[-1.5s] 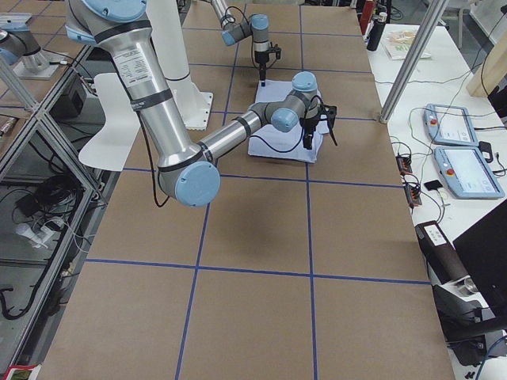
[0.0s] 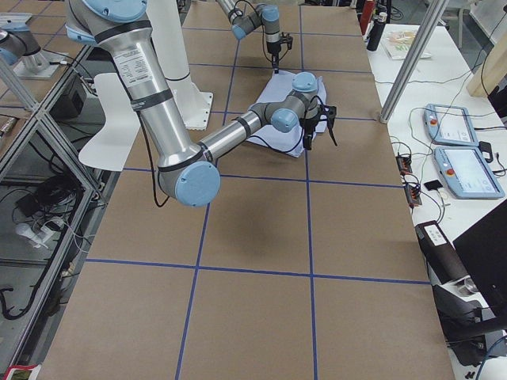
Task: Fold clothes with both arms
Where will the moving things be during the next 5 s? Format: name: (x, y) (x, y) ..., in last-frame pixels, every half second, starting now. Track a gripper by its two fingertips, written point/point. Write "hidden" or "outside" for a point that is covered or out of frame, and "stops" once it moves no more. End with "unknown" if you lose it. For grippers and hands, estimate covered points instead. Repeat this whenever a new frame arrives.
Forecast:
light blue shirt: (287, 114) (292, 110) (297, 105) (299, 104) stops
robot's left gripper: (275, 75)/(275, 75) (300, 69)/(300, 69) (321, 75)/(321, 75) (333, 78)/(332, 79) (327, 67)/(325, 74) (316, 56)/(314, 63) (293, 58)/(293, 63) (264, 71)/(266, 75) (247, 82)/(250, 87) (242, 87)/(248, 92) (241, 92)/(247, 98)
robot's right gripper: (313, 132)/(309, 149) (313, 131)/(309, 148) (313, 131)/(309, 147) (312, 129)/(309, 146) (311, 121)/(307, 138) (301, 111)/(294, 126) (297, 105)/(290, 119) (305, 107)/(301, 122) (311, 112)/(309, 128) stops

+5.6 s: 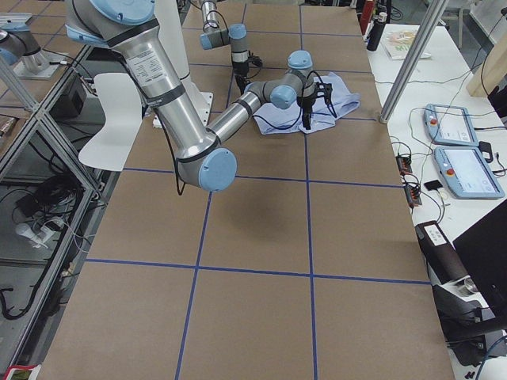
robot's left gripper: (243, 96)/(246, 98) (244, 96)/(246, 98) (245, 97)/(245, 97) (243, 92)/(243, 92) (241, 80)/(241, 80) (241, 76)/(241, 76) (241, 72)/(240, 75) (246, 63)/(245, 66) (254, 56)/(252, 60) (260, 49)/(257, 54) (260, 49)/(257, 53)
robot's right gripper: (310, 113)/(309, 129) (310, 113)/(308, 129) (310, 114)/(308, 129) (309, 114)/(307, 130) (307, 114)/(305, 130) (304, 112)/(302, 128) (300, 108)/(298, 124) (303, 98)/(301, 114) (313, 91)/(312, 104) (312, 90)/(313, 100) (311, 97)/(316, 104)

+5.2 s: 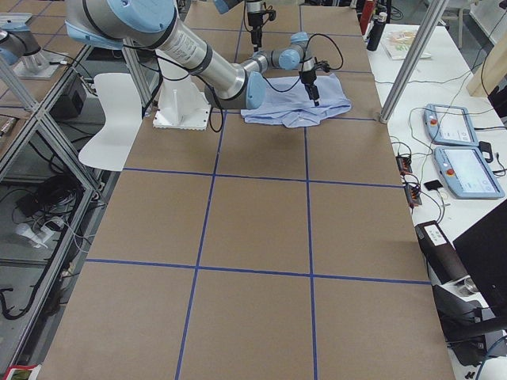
robot's left gripper: (260, 48)/(257, 53) (260, 48)/(257, 53) (260, 48)/(257, 53) (259, 49)/(256, 53) (259, 49)/(256, 53) (259, 49)/(255, 53) (259, 50)/(255, 54) (259, 50)/(255, 54) (257, 51)/(256, 55) (248, 59)/(252, 62) (241, 65)/(248, 68)
robot's right gripper: (312, 100)/(317, 106) (312, 103)/(318, 109) (313, 103)/(319, 109) (316, 115)/(325, 118) (319, 120)/(328, 125) (303, 105)/(308, 114) (292, 111)/(296, 117) (290, 125)/(296, 129) (293, 109)/(297, 119) (283, 102)/(278, 116) (272, 103)/(262, 116)

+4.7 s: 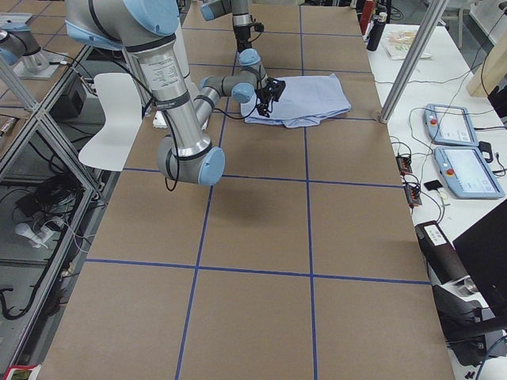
robot's left gripper: (245, 62)/(250, 65) (241, 66)/(248, 69) (240, 67)/(247, 69) (239, 67)/(246, 70) (239, 67)/(246, 70) (239, 67)/(246, 70) (239, 67)/(246, 70) (239, 67)/(246, 70) (233, 72)/(242, 75) (233, 77)/(241, 81) (237, 81)/(243, 83)
robot's right gripper: (278, 102)/(271, 117) (270, 105)/(259, 116) (260, 108)/(249, 117) (256, 113)/(247, 120) (254, 114)/(245, 121) (253, 116)/(245, 123) (253, 116)/(247, 121) (251, 114)/(250, 115) (252, 109)/(251, 110) stops

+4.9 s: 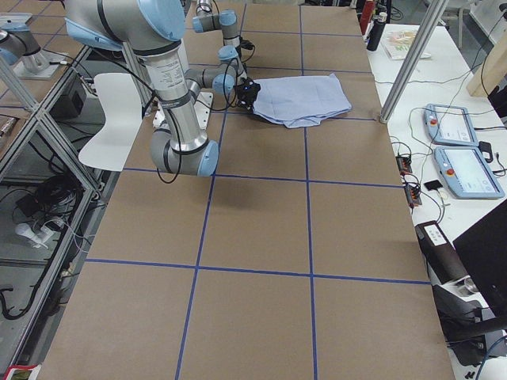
light blue shirt: (297, 100) (297, 100) (297, 100) (296, 100) (290, 103) (282, 106) (274, 110) (274, 112) (277, 113) (281, 113) (283, 113)
robot's left gripper: (237, 80)/(243, 83) (238, 83)/(243, 85) (239, 85)/(241, 86) (240, 85)/(240, 85) (236, 78)/(236, 78) (221, 58)/(221, 58) (243, 65)/(243, 65) (271, 65)/(271, 65) (282, 73)/(282, 73) (292, 83)/(292, 83) (298, 81)/(300, 83)
robot's right gripper: (253, 110)/(252, 111) (253, 110)/(252, 110) (253, 110)/(252, 110) (252, 110)/(252, 111) (239, 103)/(239, 104) (220, 90)/(220, 90) (241, 98)/(241, 99) (269, 104)/(269, 104) (285, 112)/(284, 113) (295, 118)/(294, 119) (309, 109)/(304, 116)

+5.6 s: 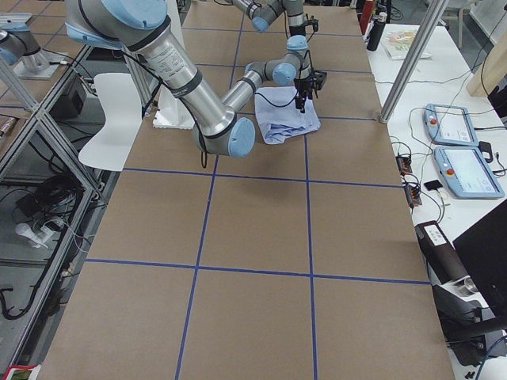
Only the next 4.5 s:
robot's left gripper: (301, 61)/(302, 67) (302, 34)/(298, 41) (298, 2)/(292, 10) outside outside outside stops
robot's right gripper: (311, 100)/(303, 112) (315, 110)/(315, 124) (319, 158)/(325, 176) (290, 208)/(295, 233) (277, 217)/(279, 243) (278, 216)/(280, 241) (276, 217)/(277, 243) (271, 221)/(273, 248) stops

